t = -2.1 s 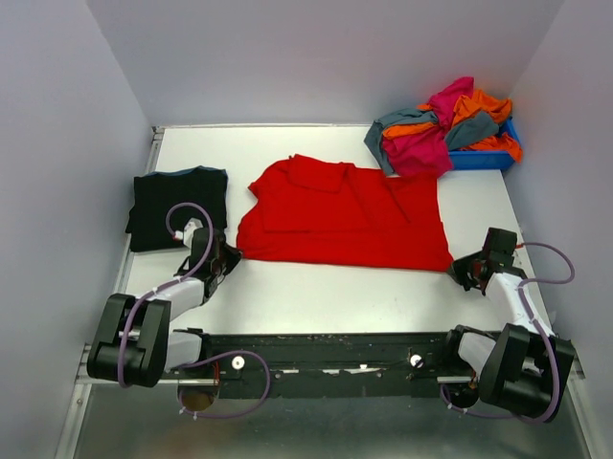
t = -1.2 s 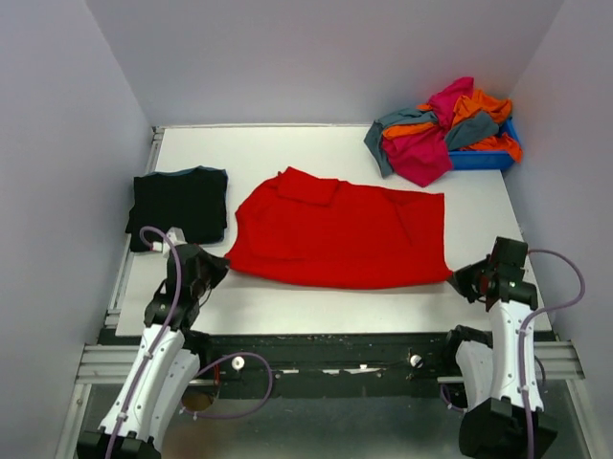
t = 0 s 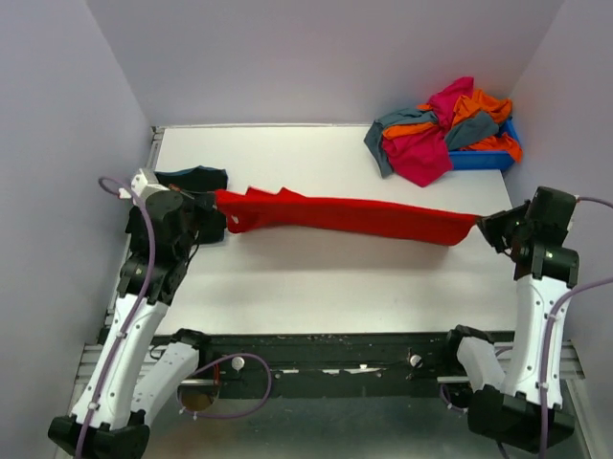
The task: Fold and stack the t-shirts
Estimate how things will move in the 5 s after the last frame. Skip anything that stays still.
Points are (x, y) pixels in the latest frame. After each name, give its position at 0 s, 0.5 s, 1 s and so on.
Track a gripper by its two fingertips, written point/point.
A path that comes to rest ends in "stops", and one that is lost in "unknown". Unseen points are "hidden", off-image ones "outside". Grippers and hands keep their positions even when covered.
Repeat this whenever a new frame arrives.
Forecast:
red t-shirt: (347, 214) (331, 249) (338, 210) (342, 176) (335, 166) (341, 112) (334, 169) (330, 200) (326, 225) (324, 238) (324, 238)
robot's left gripper: (212, 195)/(212, 195) (215, 270)/(215, 270) (215, 230)/(215, 230) (160, 119)/(160, 119) (202, 97)/(202, 97) (192, 39)/(192, 39) (206, 154)/(206, 154) (219, 257)/(219, 257) (209, 290)/(220, 267) (213, 249)/(231, 233) (227, 230)/(241, 222)
robot's right gripper: (479, 221)/(479, 221) (453, 279)/(453, 279) (462, 246)/(462, 246) (514, 163)/(514, 163) (489, 129)/(489, 129) (495, 89)/(495, 89) (459, 184)/(459, 184) (445, 268)/(445, 268) (446, 276)/(452, 294) (440, 249)/(446, 257) (362, 235)/(367, 236)

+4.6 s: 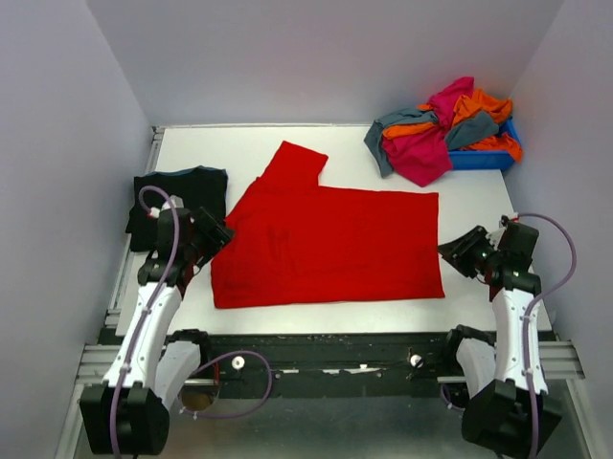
robot's left gripper: (216, 247)/(234, 231) (227, 231)/(241, 222) (231, 224)/(243, 218) (231, 223)/(242, 218) (234, 224)/(242, 220) (236, 222)/(238, 221) (235, 223)/(240, 221) (239, 224)/(239, 224) (237, 219)/(237, 219) (235, 226)/(241, 224) (238, 225)/(238, 225)
robot's right gripper: (437, 248)/(443, 255) (352, 233)/(358, 235) (299, 222)/(304, 223) (287, 224)/(293, 224) (283, 233)/(286, 233) stops

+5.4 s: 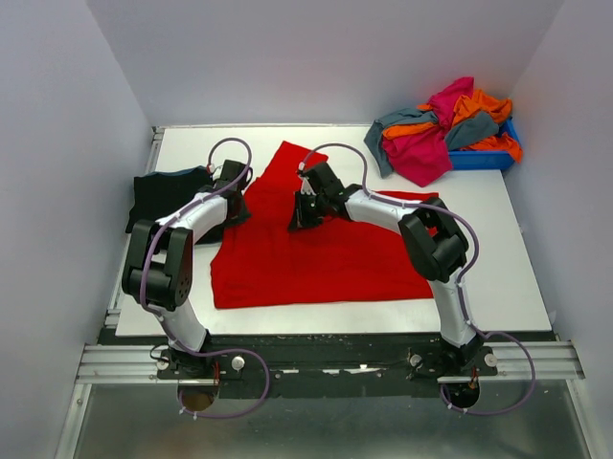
robot's left gripper: (238, 222)/(238, 222) (239, 206)/(239, 206) (236, 216)/(245, 213) (237, 223)/(246, 220) (241, 225)/(241, 225) (240, 220)/(240, 220) (236, 223)/(245, 220) (241, 224)/(241, 224) (240, 222)/(240, 222) (240, 213)/(240, 213) (237, 211)/(244, 209)

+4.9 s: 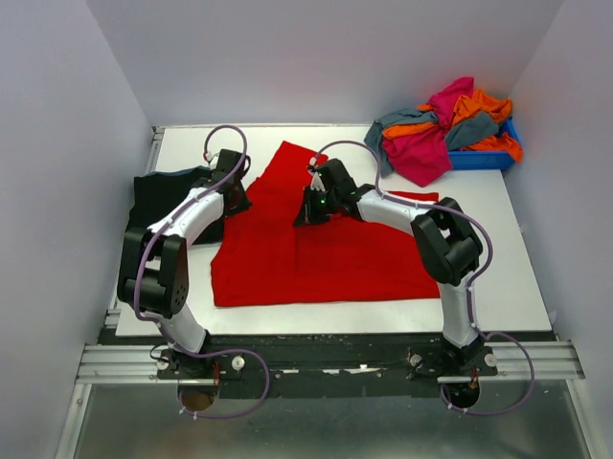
robot's left gripper: (239, 210)/(241, 209) (235, 228)/(247, 223) (242, 224)/(249, 220) (234, 220)/(241, 216) (241, 223)/(248, 219) (248, 221)/(250, 220) (249, 220)/(249, 220) (244, 217)/(244, 217) (242, 209)/(242, 209) (240, 201)/(240, 201) (241, 193)/(241, 193)
robot's right gripper: (295, 225)/(295, 225) (295, 225)/(295, 225) (294, 224)/(294, 224) (294, 224)/(294, 224) (294, 224)/(294, 224) (294, 224)/(294, 224) (294, 224)/(294, 224) (295, 223)/(295, 223) (296, 222)/(296, 222) (295, 217)/(295, 217) (298, 211)/(298, 211)

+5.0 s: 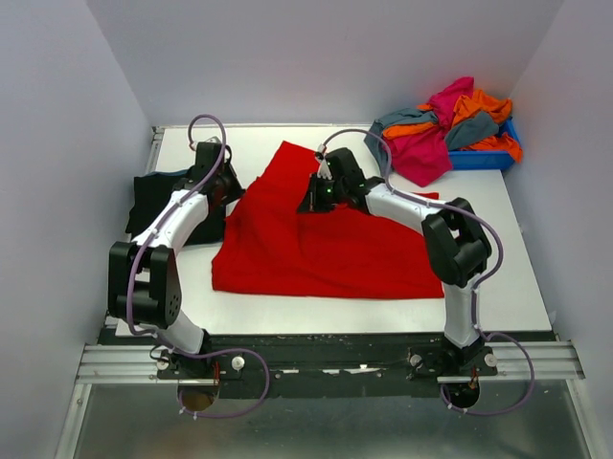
robot's left gripper: (241, 193)/(241, 193) (243, 194)/(243, 194) (247, 192)/(247, 192) (242, 192)/(256, 186) (253, 236)/(265, 231) (254, 258)/(265, 252) (251, 259)/(260, 253) (250, 259)/(258, 253) (249, 259)/(260, 251) (249, 209)/(269, 198) (254, 158)/(272, 146)
robot's right gripper: (298, 211)/(298, 211) (300, 204)/(300, 204) (302, 204)/(302, 204) (313, 207)/(317, 208) (410, 231)/(414, 233) (419, 243)/(428, 248) (425, 248)/(426, 249) (436, 243)/(436, 243) (438, 241)/(446, 246) (436, 204)/(442, 207) (436, 190)/(441, 193)

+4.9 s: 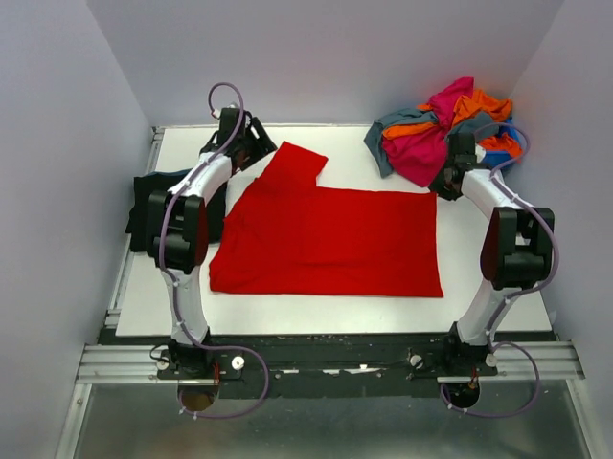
robot's left gripper: (255, 159)/(273, 147) (262, 148)/(277, 136) (271, 152)/(283, 141) (276, 151)/(286, 143) (283, 150)/(283, 150) (275, 151)/(275, 151) (280, 149)/(280, 149) (282, 140)/(282, 140) (280, 144)/(280, 144) (273, 148)/(273, 148) (261, 155)/(261, 155)
robot's right gripper: (434, 191)/(439, 194) (431, 188)/(436, 191) (430, 194)/(436, 197) (430, 197)/(437, 202) (432, 196)/(441, 202) (431, 196)/(434, 198) (432, 197)/(432, 197) (435, 191)/(435, 191) (436, 201)/(436, 201) (440, 205)/(440, 205) (443, 205)/(443, 205)

